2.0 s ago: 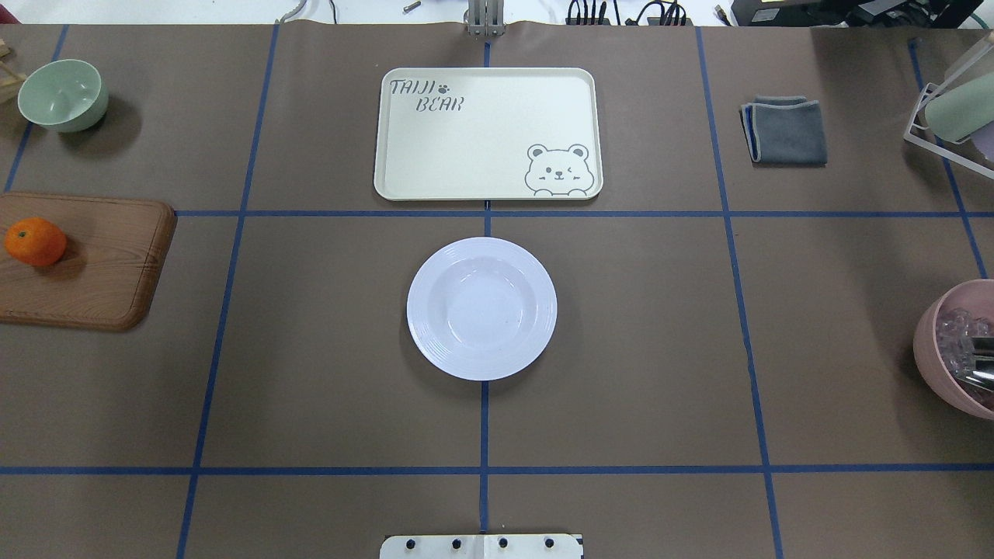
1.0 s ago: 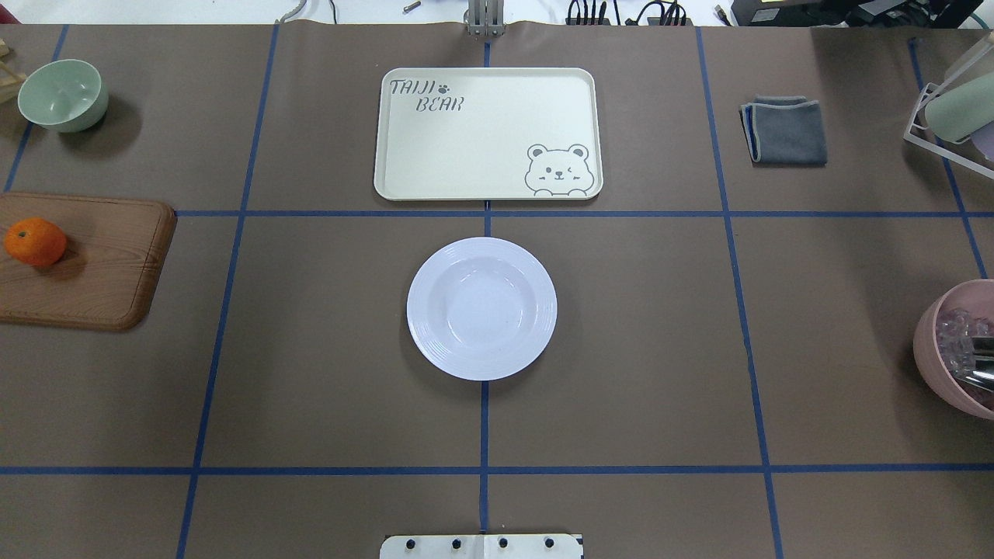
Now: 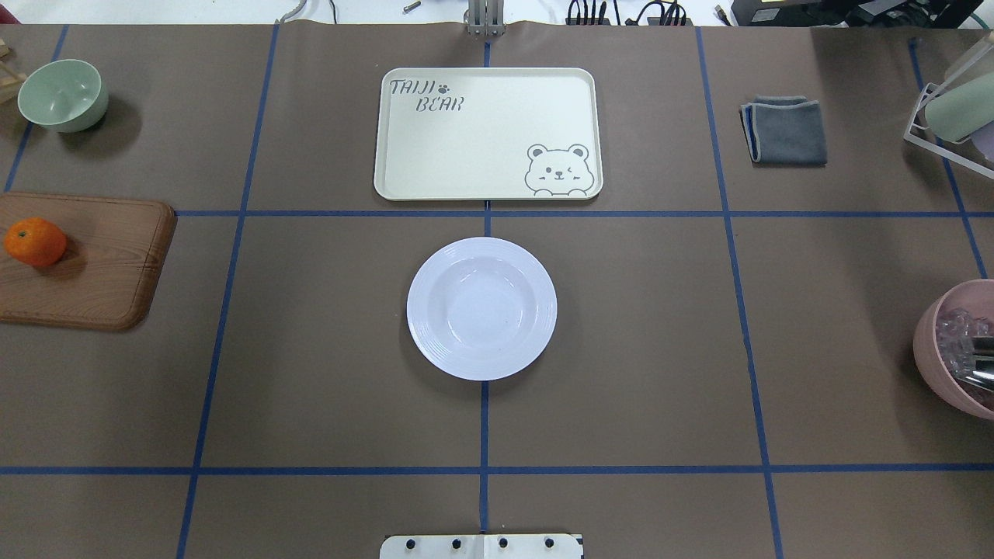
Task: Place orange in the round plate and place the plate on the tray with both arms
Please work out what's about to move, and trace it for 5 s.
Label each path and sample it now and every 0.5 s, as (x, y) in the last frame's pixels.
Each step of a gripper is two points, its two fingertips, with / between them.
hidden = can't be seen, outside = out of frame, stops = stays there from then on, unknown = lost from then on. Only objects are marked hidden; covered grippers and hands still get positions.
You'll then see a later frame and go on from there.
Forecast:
orange: (36, 242) (36, 242) (36, 242) (36, 242) (36, 242) (36, 242) (36, 242) (32, 242) (41, 238) (77, 227) (188, 233)
robot's left gripper: outside outside outside outside outside outside/(24, 230) outside/(33, 236) outside/(43, 241) (4, 235)/(59, 242) (41, 225)/(82, 228) (173, 233)/(214, 225)

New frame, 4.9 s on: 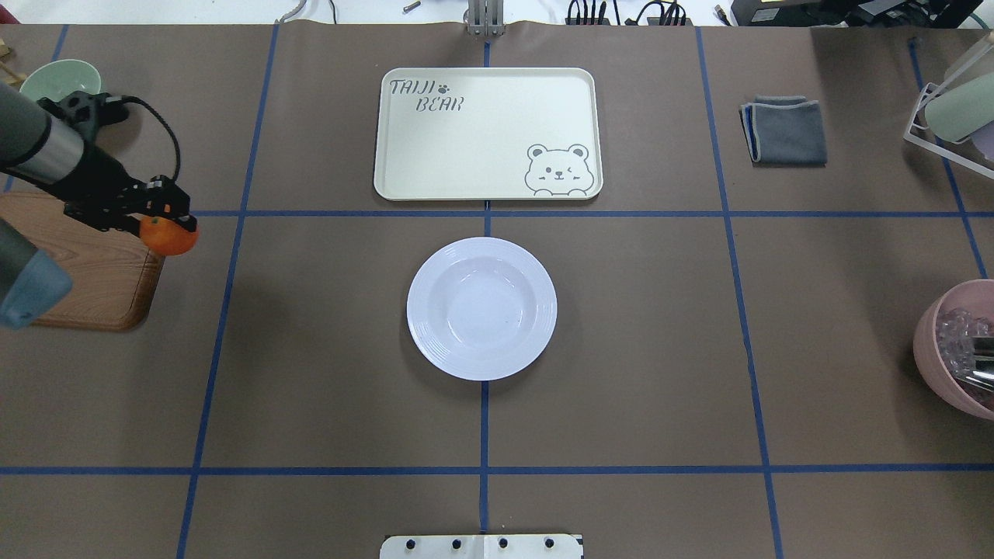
orange: (168, 231) (322, 254) (453, 283) (478, 293) (487, 300) stops
robot's left gripper: (154, 232)/(195, 225) (314, 255)/(357, 242) (428, 285)/(472, 272) (463, 294)/(506, 282) (463, 302)/(506, 291) (449, 295)/(505, 280) (371, 273)/(430, 260) (243, 233)/(303, 225) (142, 208)/(203, 203) (127, 205)/(188, 201) (126, 206)/(188, 201)
robot's right gripper: outside outside outside (985, 228)/outside (973, 230)/outside (947, 219)/outside (837, 207)/(895, 206) (712, 235)/(763, 248) (623, 243)/(666, 271) (566, 265)/(597, 300) (543, 284)/(566, 320)

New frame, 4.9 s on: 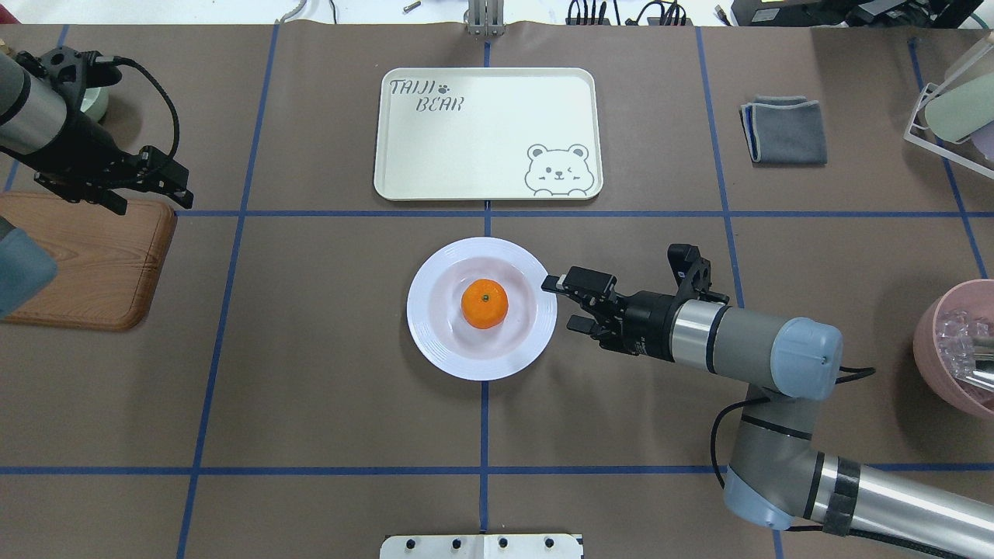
orange: (485, 303) (485, 303) (485, 303) (481, 304) (478, 306) (478, 306) (477, 305) (461, 297) (451, 263) (474, 199) (493, 136)
white round plate: (481, 307) (481, 307) (481, 307) (480, 308) (478, 309) (478, 309) (477, 309) (464, 302) (459, 283) (478, 220) (493, 153)
robot's right gripper: (543, 283)/(567, 319) (533, 284)/(556, 321) (531, 290)/(554, 326) (531, 290)/(554, 325) (532, 286)/(554, 323) (529, 291)/(552, 327) (515, 291)/(538, 325) (513, 300)/(520, 311) (508, 287)/(509, 289) (524, 236)/(525, 239) (536, 170)/(536, 173)

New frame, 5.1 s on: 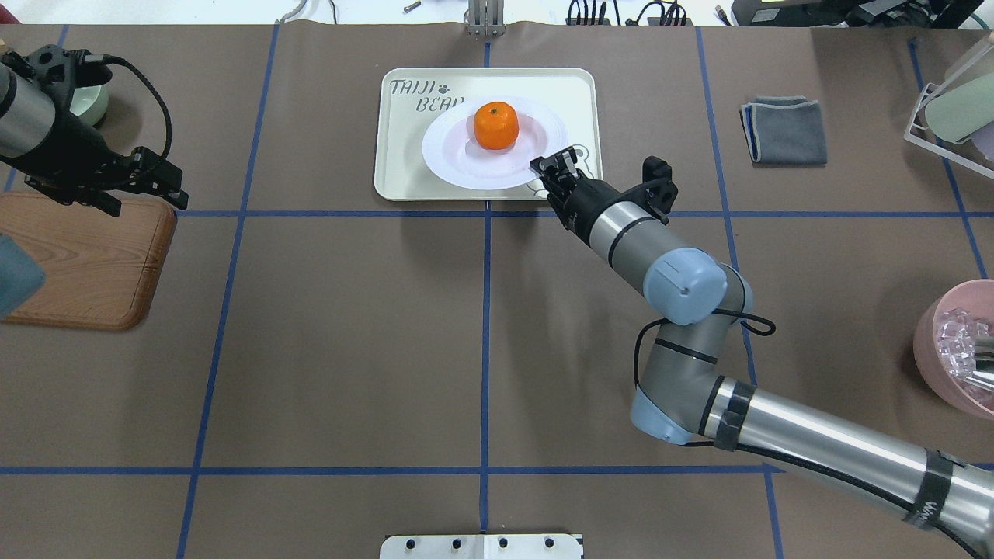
orange: (495, 126) (495, 108) (497, 106) (498, 117) stops
white round plate: (495, 141) (490, 122) (488, 120) (483, 127) stops
robot's left gripper: (120, 207)/(182, 202) (95, 223)/(159, 218) (86, 227)/(151, 222) (88, 225)/(153, 220) (87, 226)/(151, 221) (81, 230)/(145, 225) (60, 221)/(125, 218) outside/(54, 209) outside outside outside
robot's right gripper: (534, 161)/(534, 164) (520, 139)/(521, 142) (509, 131)/(514, 153) (515, 155)/(524, 205) (567, 203)/(585, 250) (661, 190)/(694, 227) (819, 137)/(853, 166) (885, 140)/(923, 158) (923, 150)/(968, 156) (958, 163)/outside outside

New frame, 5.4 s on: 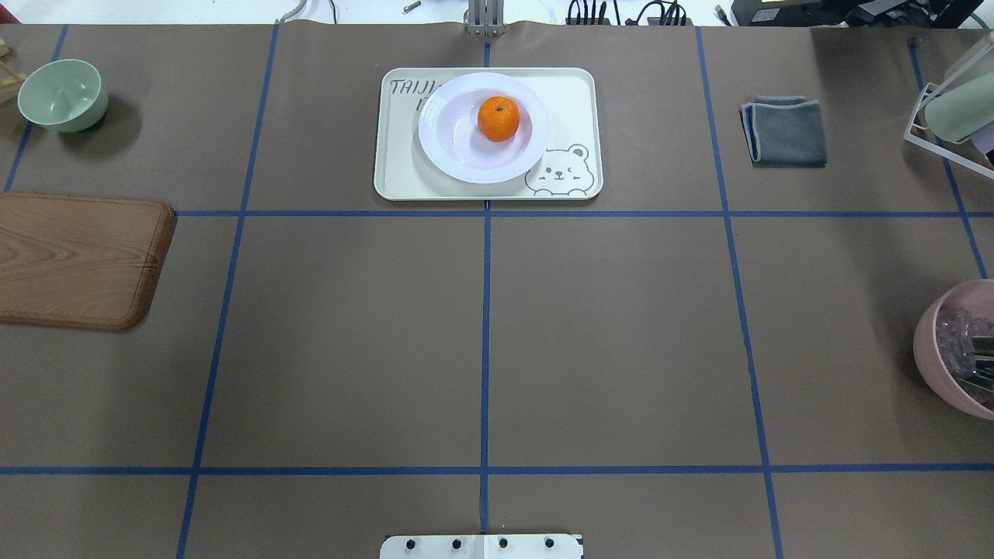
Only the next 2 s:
robot's right gripper: (992, 159)/outside (974, 147)/outside (990, 173)/outside stops

